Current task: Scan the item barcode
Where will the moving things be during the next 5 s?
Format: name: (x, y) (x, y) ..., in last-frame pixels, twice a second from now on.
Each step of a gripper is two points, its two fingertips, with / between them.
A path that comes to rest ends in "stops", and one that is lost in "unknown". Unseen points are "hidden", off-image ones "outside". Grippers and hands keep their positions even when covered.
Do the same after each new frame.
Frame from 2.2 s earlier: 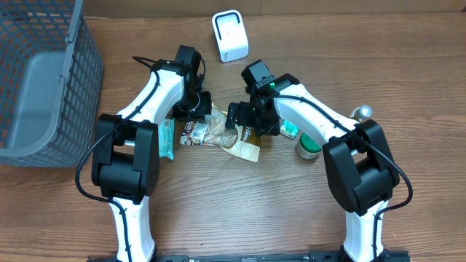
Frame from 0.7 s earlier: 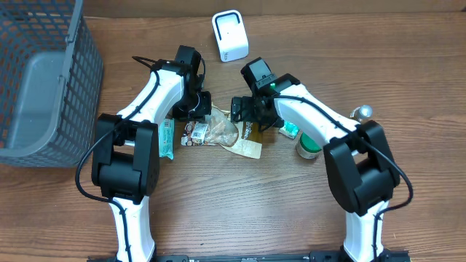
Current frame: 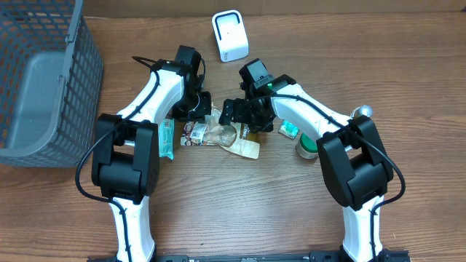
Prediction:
beige snack pouch with clear window: (221, 132) (214, 133) (212, 132) (212, 131) (211, 130) (210, 130) (211, 126) (218, 113) (229, 96) (234, 69) (238, 42)
robot's left gripper: (201, 120)/(203, 119) (200, 119)/(202, 119) (200, 119)/(202, 119) (200, 119)/(202, 119) (200, 119)/(202, 119) (201, 119)/(201, 119) (188, 88)/(190, 87) (144, 78)/(167, 74) (134, 79)/(169, 73) stops
robot's right gripper: (222, 123)/(251, 127) (213, 124)/(233, 130) (214, 121)/(229, 128) (218, 121)/(227, 126) (219, 121)/(226, 125) (220, 122)/(224, 124) (218, 121)/(222, 122) (221, 105)/(225, 105) (236, 80)/(241, 78) (243, 33)/(249, 30) (237, 24)/(241, 21)

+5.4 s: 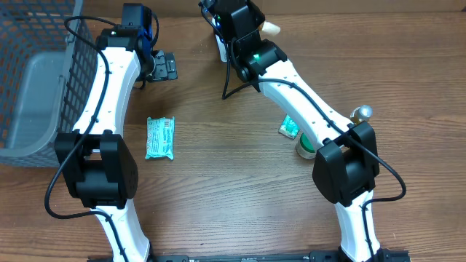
beige snack pouch with clear window: (242, 20) (239, 23) (236, 25) (234, 31) (232, 30) (232, 31) (256, 44) (287, 60) (319, 75) (336, 83) (328, 88)
robot's right gripper: (235, 5)/(239, 1) (233, 10)/(236, 6) (231, 16)/(235, 12) (228, 27)/(232, 23) (223, 21)/(227, 17) (223, 22)/(227, 18) (236, 20)/(240, 17) (279, 58)/(284, 58) (328, 59)/(333, 60) (341, 63)/(347, 63) (328, 66)/(345, 67)

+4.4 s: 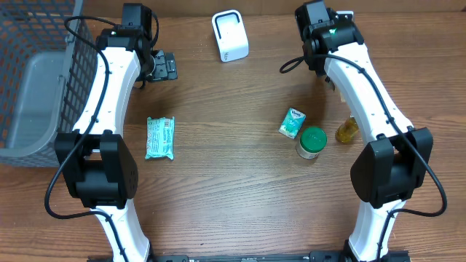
beige snack pouch with clear window: (337, 82) (331, 87) (317, 92) (305, 92) stops
teal wrapped packet: (160, 138) (160, 138) (160, 138) (160, 138) (160, 138) (160, 138) (160, 138) (160, 138) (160, 138) (160, 138) (172, 138)
robot's left gripper: (134, 79)/(168, 73) (134, 79)/(168, 73) (134, 79)/(168, 73) (134, 79)/(168, 73) (134, 79)/(169, 73) (134, 79)/(168, 73) (134, 79)/(169, 73) (147, 98)/(158, 96) (146, 124)/(149, 124) (158, 138)/(160, 137) (183, 135)/(184, 135)
robot's right gripper: (341, 61)/(346, 61) (332, 66)/(345, 67) (317, 69)/(342, 71) (298, 77)/(324, 79) (238, 92)/(264, 93) (191, 112)/(225, 107) (191, 112)/(225, 107) (196, 110)/(230, 105) (233, 89)/(267, 91) (237, 87)/(271, 89) (237, 87)/(271, 89)

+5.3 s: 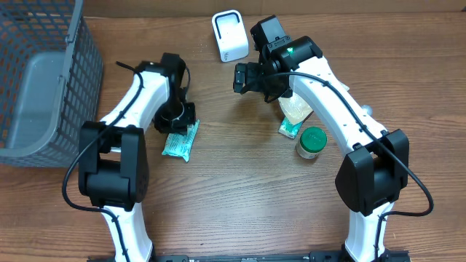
teal wrapped packet: (181, 139) (181, 139) (182, 138) (187, 136) (187, 136) (187, 136) (187, 136) (185, 133) (184, 124) (190, 124) (190, 124)
robot's left gripper: (183, 133)/(184, 133) (163, 130)/(178, 129) (165, 144)/(179, 143) (174, 143)/(188, 141) (172, 149)/(187, 146) (177, 149)/(187, 147) (176, 148)/(186, 146) (174, 144)/(182, 143) (174, 130)/(180, 131) (169, 133)/(188, 135) (173, 132)/(193, 133)

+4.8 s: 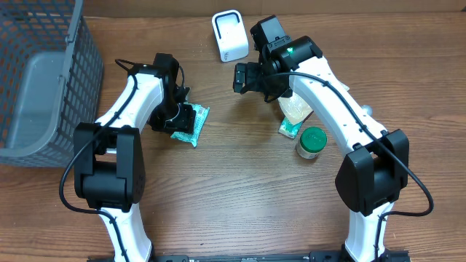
teal wrapped packet: (190, 124) (190, 124) (191, 124) (191, 124) (191, 124) (191, 124) (193, 128) (199, 134) stops
robot's left gripper: (172, 132)/(192, 133) (174, 131)/(193, 132) (175, 135)/(195, 135) (166, 127)/(187, 124) (172, 133)/(189, 129) (181, 135)/(187, 133) (184, 135)/(185, 135) (192, 143)/(193, 143) stops

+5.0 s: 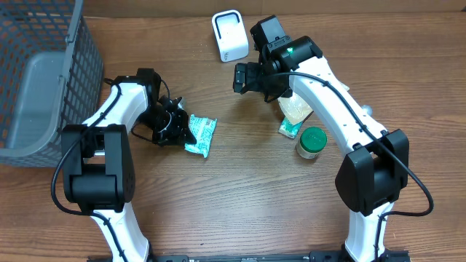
teal wrapped packet: (200, 135) (200, 135) (200, 134) (200, 134) (201, 133) (201, 133) (202, 126) (204, 119) (201, 102) (193, 93) (189, 103)
robot's left gripper: (192, 144)/(193, 144) (192, 144)/(193, 143) (192, 143)/(193, 143) (192, 143)/(193, 142) (191, 142)/(193, 141) (192, 141)/(194, 141) (193, 141)/(194, 141) (195, 142)/(196, 142) (193, 99)/(194, 99) (182, 103)/(183, 103) (179, 109)/(180, 109)
robot's right gripper: (237, 87)/(271, 89) (237, 86)/(271, 89) (238, 86)/(272, 89) (290, 65)/(322, 78) (313, 64)/(344, 80) stops

